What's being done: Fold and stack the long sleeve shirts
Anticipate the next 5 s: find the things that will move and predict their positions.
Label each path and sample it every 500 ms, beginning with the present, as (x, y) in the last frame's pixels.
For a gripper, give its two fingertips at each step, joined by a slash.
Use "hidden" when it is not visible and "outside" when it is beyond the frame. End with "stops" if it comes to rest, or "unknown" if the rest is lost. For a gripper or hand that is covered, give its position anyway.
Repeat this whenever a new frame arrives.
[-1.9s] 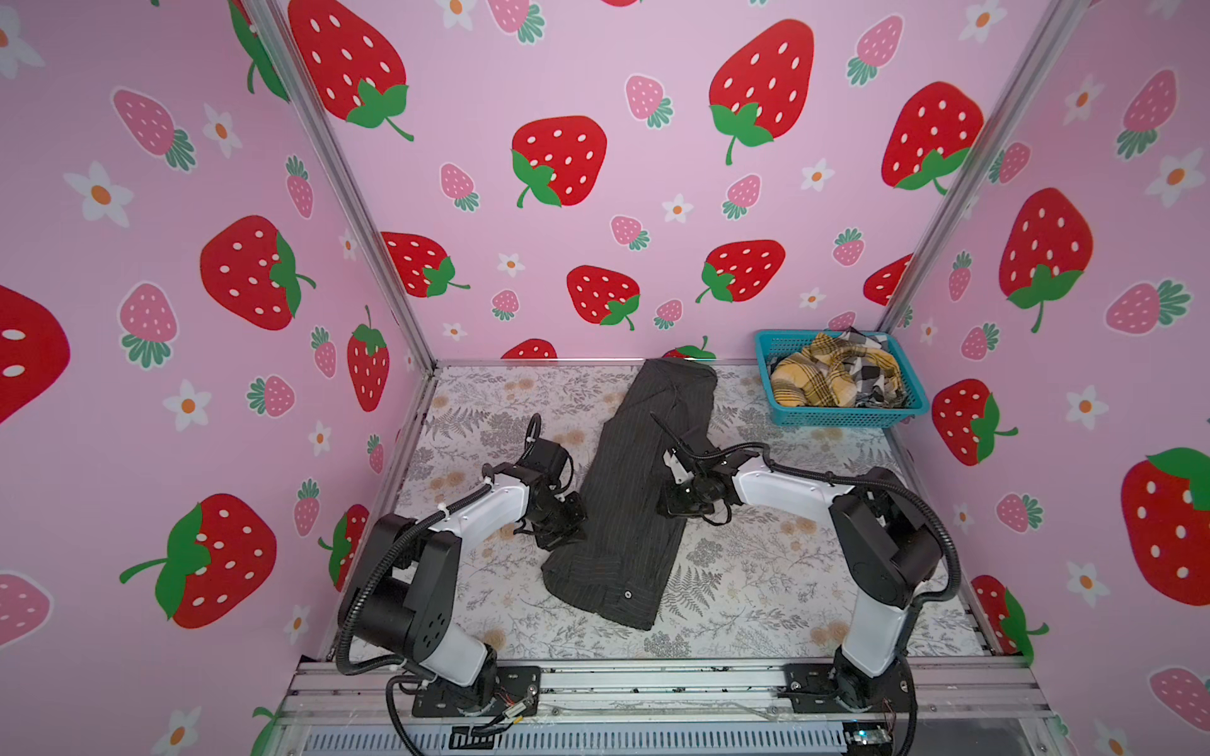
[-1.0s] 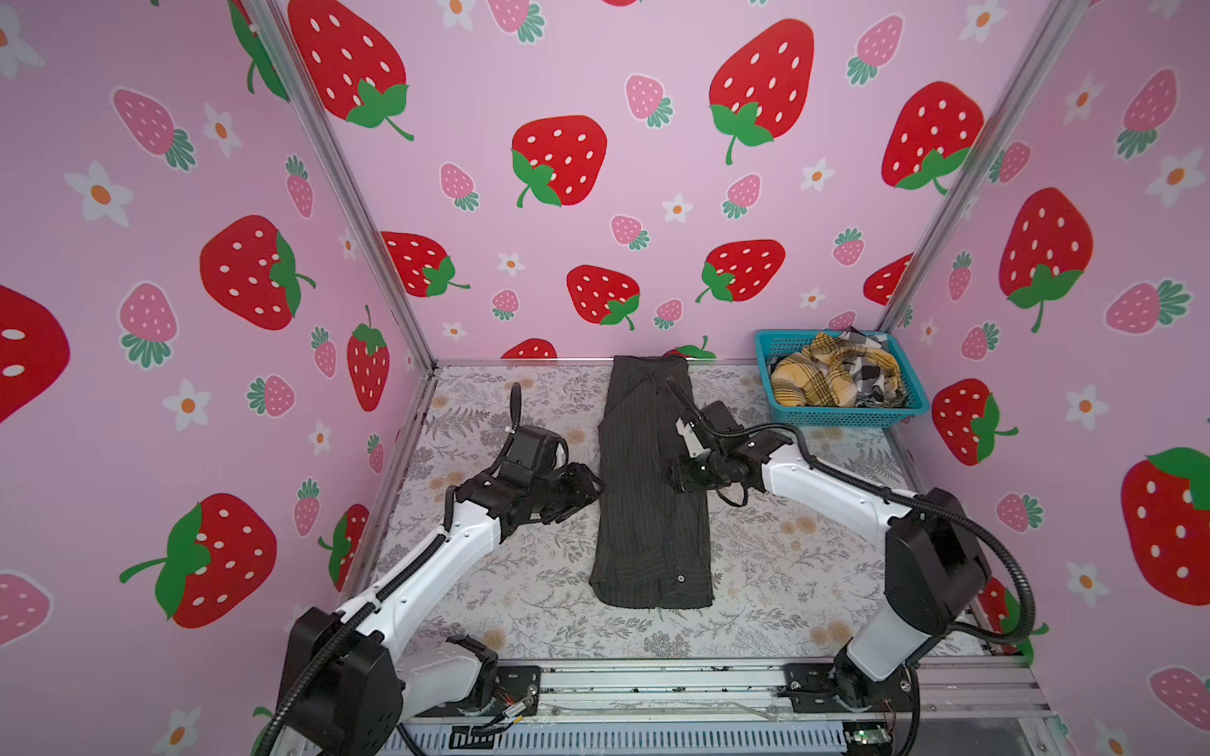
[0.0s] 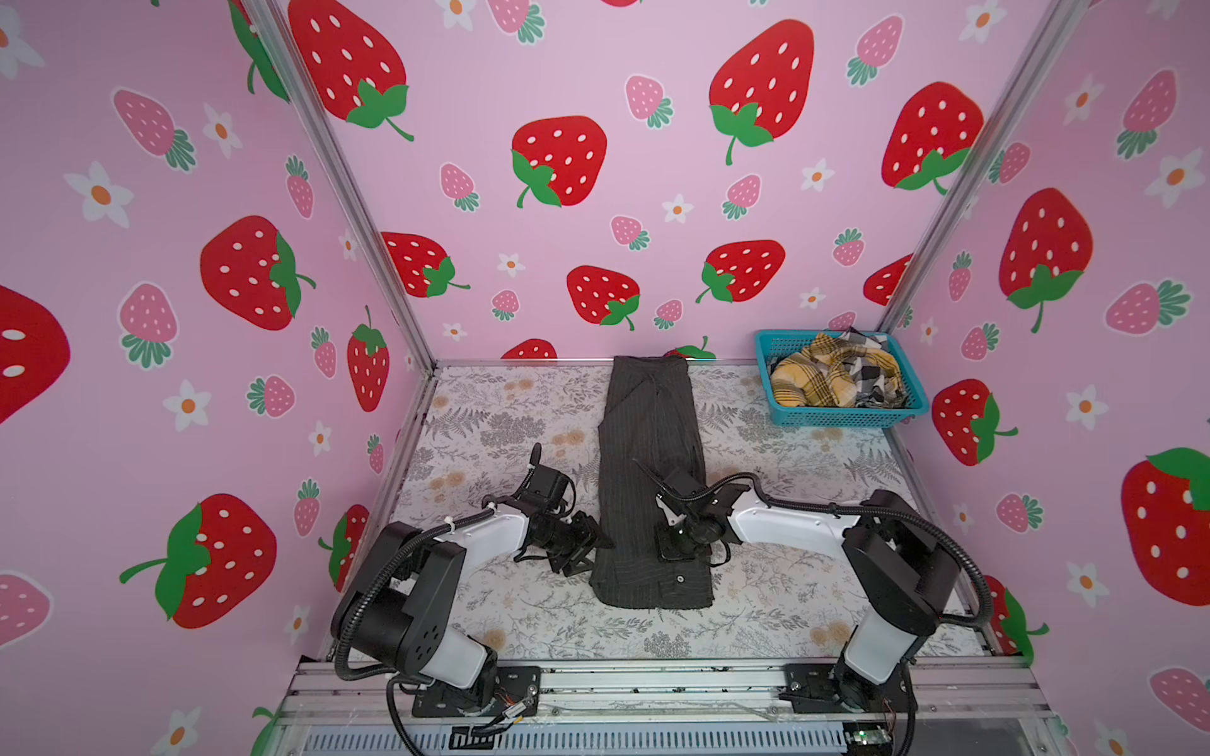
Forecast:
dark gray pinstriped shirt: (650, 488) (652, 488) (654, 488) (654, 488) (649, 495) (642, 507) (638, 454) (636, 433) (634, 432) (632, 454) (630, 490)
robot's left gripper: (596, 564)/(613, 546) (597, 573)/(611, 558) (604, 575)/(608, 570) (603, 577)/(607, 573) (607, 581)/(607, 581) (601, 604)/(601, 604) (601, 472)/(601, 472) (586, 429)/(599, 404) (607, 420)/(617, 406) (602, 486)/(608, 480) (586, 531)/(600, 517)
robot's right gripper: (658, 557)/(660, 557) (671, 538)/(697, 539) (703, 583)/(729, 590) (704, 588)/(710, 591) (708, 589)/(708, 589) (712, 598)/(712, 599) (681, 469)/(681, 469) (663, 411)/(684, 421) (661, 426)/(674, 429) (663, 495)/(668, 495) (670, 549)/(679, 550)

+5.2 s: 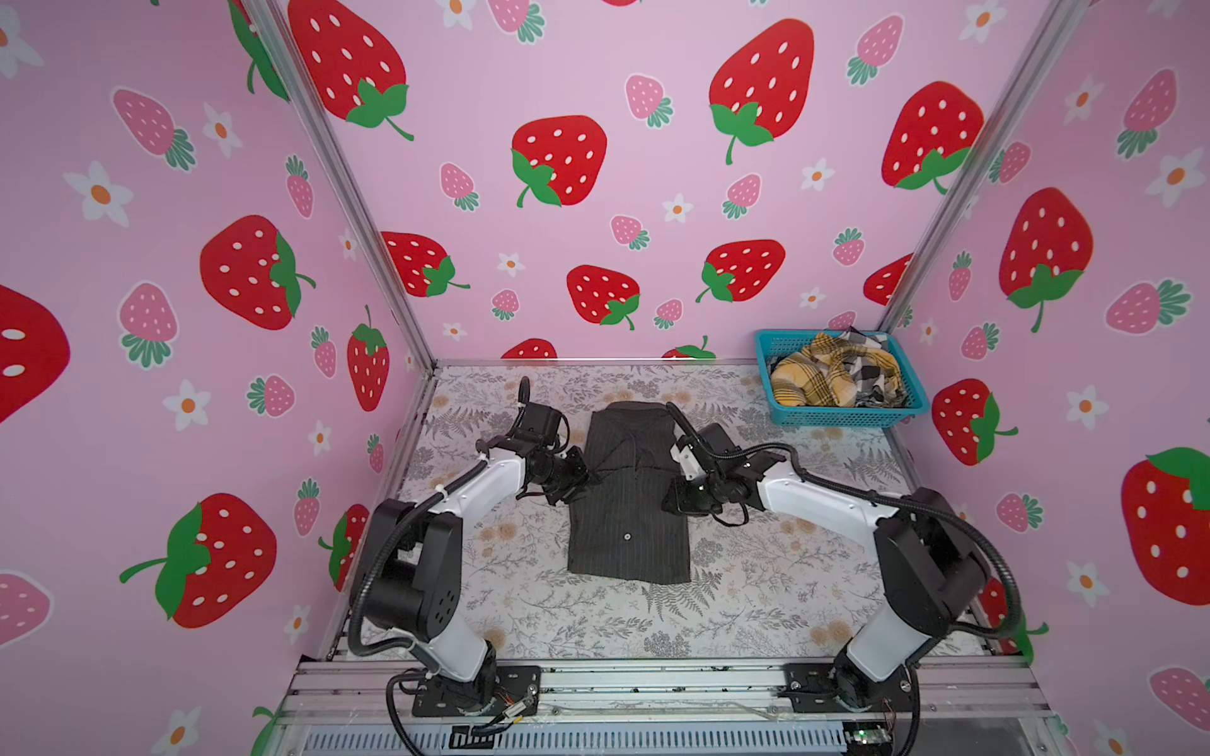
dark gray pinstriped shirt: (630, 495) (630, 495) (630, 495) (629, 496) (628, 499) (628, 499) (628, 499) (628, 499) (627, 501) (626, 502) (629, 522)
robot's left gripper: (592, 489)/(602, 480) (595, 485)/(605, 476) (586, 514)/(595, 507) (584, 570)/(590, 564) (557, 557)/(580, 532) (556, 588)/(580, 561) (573, 584)/(585, 567) (571, 583)/(585, 564) (572, 580)/(581, 567) (577, 572)/(578, 571) (579, 599)/(581, 598)
robot's right gripper: (661, 507)/(669, 508) (662, 480)/(670, 482) (666, 498)/(679, 498) (665, 559)/(675, 559) (665, 550)/(691, 551) (680, 581)/(704, 587) (677, 572)/(691, 579) (675, 572)/(686, 577) (677, 573)/(685, 577) (682, 574)/(683, 574) (692, 588)/(692, 588)

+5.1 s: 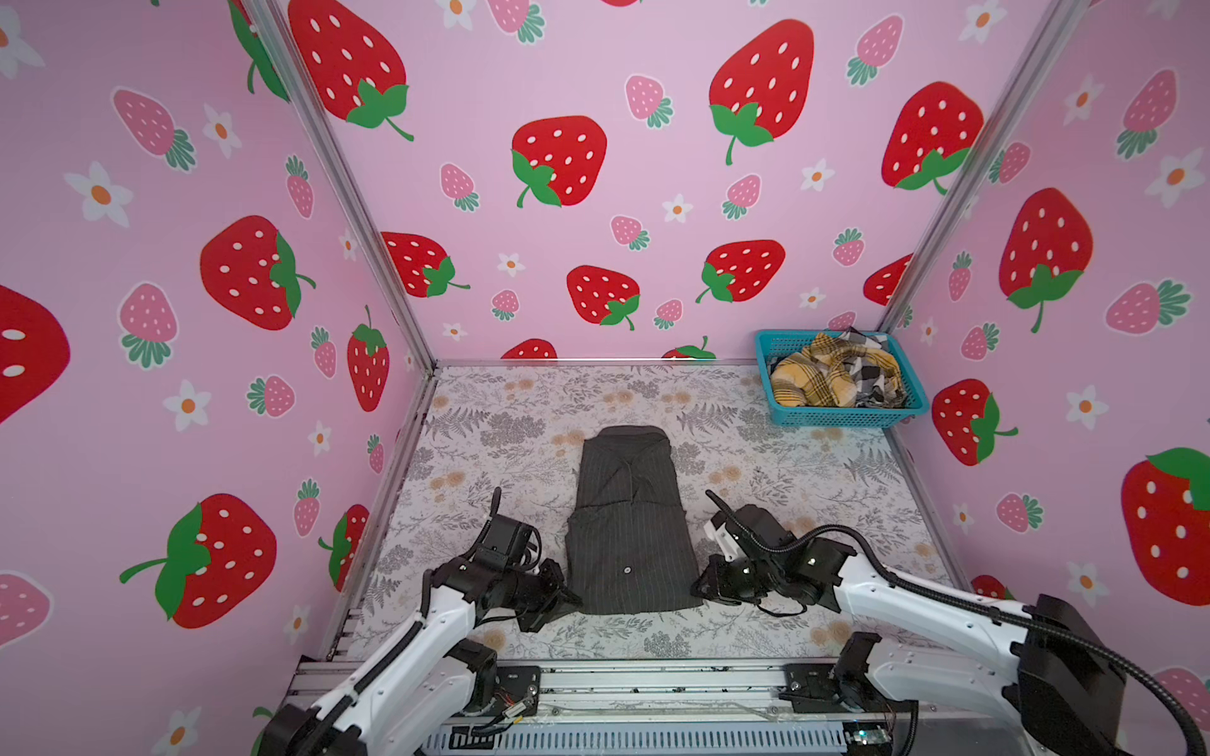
dark gray pinstriped shirt: (630, 527) (628, 514) (626, 538) (623, 502) (618, 437) (614, 429) (613, 431) (620, 525) stops
robot's left gripper: (579, 603)/(580, 602) (578, 576)/(579, 574) (574, 613)/(575, 612) (578, 560)/(579, 559) (560, 417)/(577, 397) (572, 386)/(583, 375) (589, 453)/(598, 445) (576, 535)/(601, 521) (555, 500)/(575, 482) (571, 490)/(584, 476) (580, 492)/(580, 492)
robot's right gripper: (694, 591)/(694, 591) (686, 554)/(686, 554) (692, 598)/(692, 598) (682, 530)/(683, 530) (641, 372)/(665, 384) (642, 398)/(665, 404) (648, 456)/(668, 457) (663, 550)/(691, 546) (650, 497)/(677, 495) (647, 499)/(670, 495) (655, 500)/(662, 499)

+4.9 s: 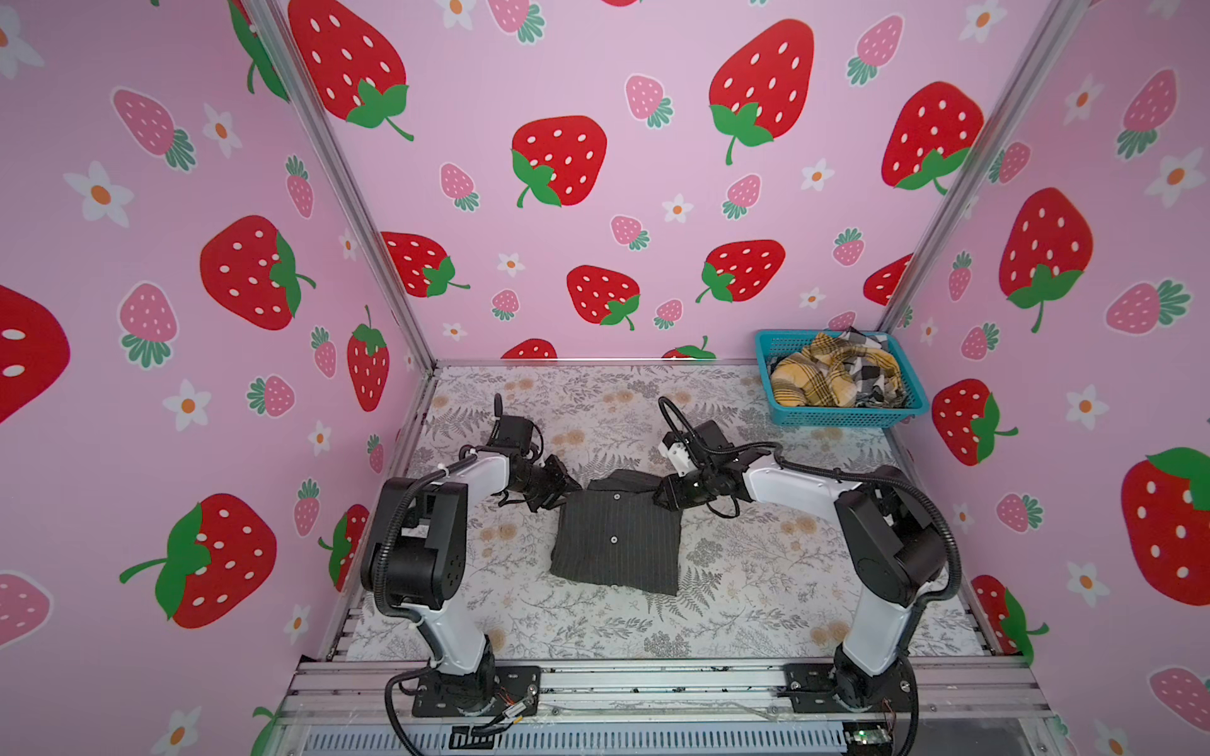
dark gray pinstriped shirt: (618, 535) (641, 525) (660, 520) (665, 522) (667, 522) (648, 518) (650, 517) (667, 509) (693, 498) (699, 495) (711, 489)
robot's left gripper: (574, 495)/(581, 488) (604, 464)/(604, 464) (640, 468)/(640, 468) (646, 461)/(646, 461) (650, 457)/(650, 457) (643, 464)/(643, 464) (641, 464)/(641, 464) (653, 447)/(655, 445) (634, 451)/(652, 441) (655, 484)/(657, 483) (668, 478)/(678, 473)
robot's right gripper: (653, 501)/(664, 499) (674, 487)/(675, 487) (707, 499)/(714, 500) (686, 450)/(698, 451) (678, 480)/(683, 481) (682, 471)/(704, 475) (658, 506)/(682, 505) (684, 483)/(686, 483) (714, 480)/(715, 480) (715, 470)/(717, 470) (738, 468)/(761, 471)

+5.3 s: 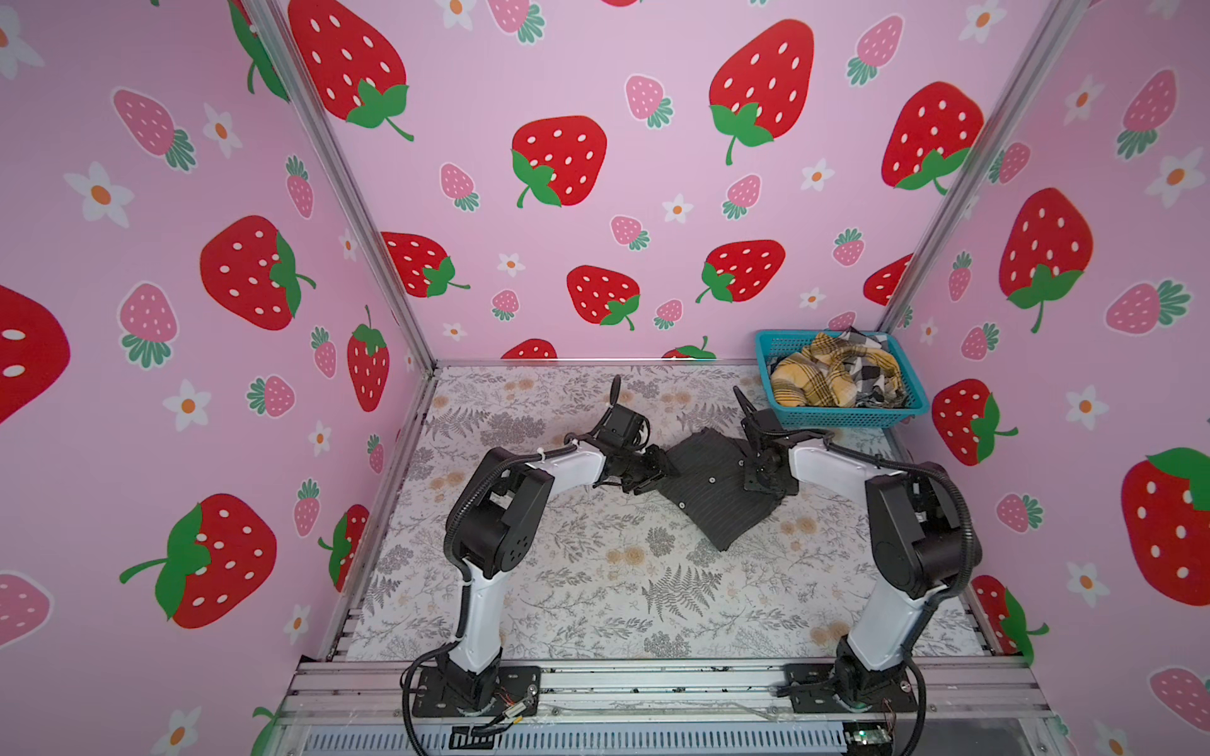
dark gray pinstriped shirt: (718, 486) (715, 482) (674, 516) (655, 533) (654, 533) (653, 528) (652, 525) (652, 524) (656, 524) (658, 521) (657, 512)
robot's left gripper: (663, 482)/(680, 472) (650, 465)/(671, 456) (618, 519)/(621, 518) (588, 506)/(607, 493) (607, 492)/(619, 482) (622, 474)/(622, 474) (619, 478)/(619, 478) (609, 472)/(628, 459) (579, 510)/(601, 494) (580, 525)/(605, 500) (586, 518)/(609, 491)
robot's right gripper: (754, 482)/(780, 486) (749, 479)/(771, 482) (690, 476)/(710, 472) (671, 471)/(697, 467) (696, 492)/(719, 493) (705, 491)/(707, 492) (705, 483)/(725, 483) (699, 489)/(705, 489) (694, 478)/(710, 477) (693, 507)/(707, 506) (698, 502)/(710, 501)

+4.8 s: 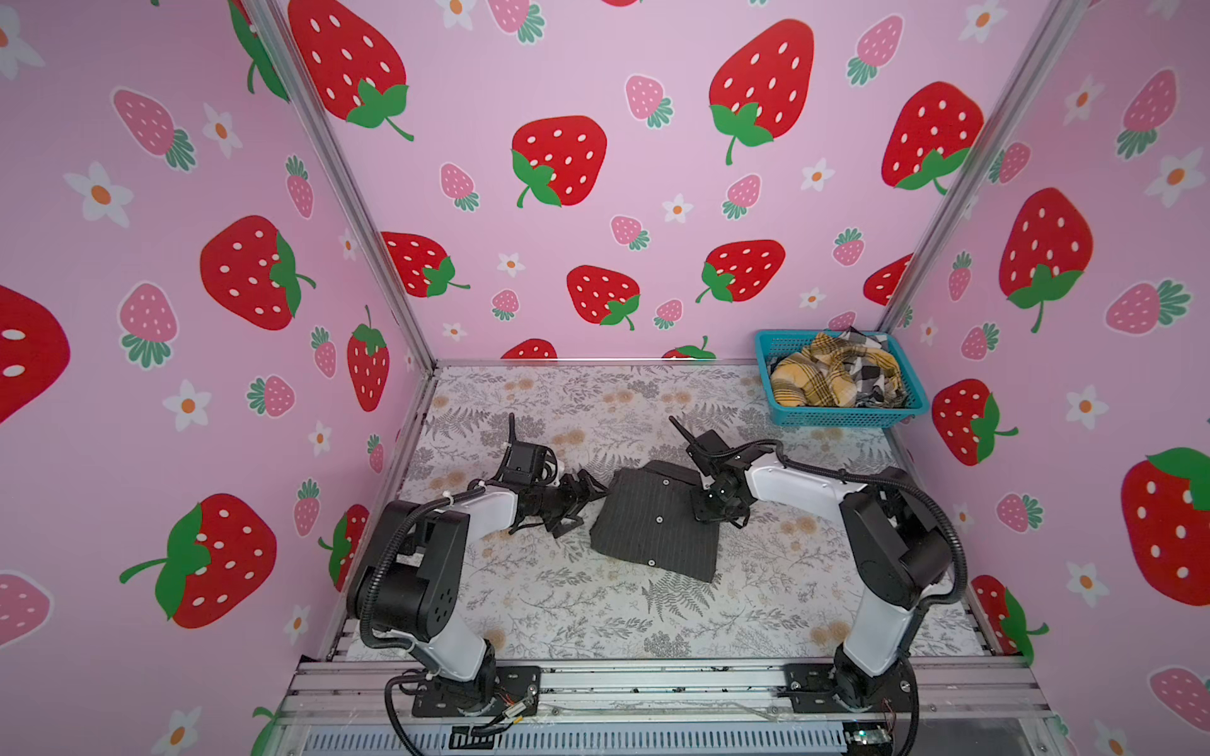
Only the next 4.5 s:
dark gray pinstriped shirt: (658, 520) (656, 501) (654, 499) (653, 498) (652, 497) (652, 497) (579, 476) (527, 515) (532, 545) (541, 550)
robot's left gripper: (583, 518)/(608, 491) (591, 516)/(610, 488) (603, 498)/(617, 474) (615, 485)/(620, 475) (621, 484)/(630, 465) (622, 481)/(623, 478) (555, 444)/(556, 443) (483, 469)/(484, 469) (636, 508)/(682, 511) (464, 532)/(497, 500)
robot's right gripper: (701, 515)/(713, 515) (689, 490)/(699, 489) (686, 487)/(697, 486) (684, 486)/(694, 485) (683, 486)/(694, 485) (683, 485)/(695, 485) (697, 472)/(712, 472) (713, 487)/(726, 489) (747, 493)/(773, 501) (620, 536)/(639, 531)

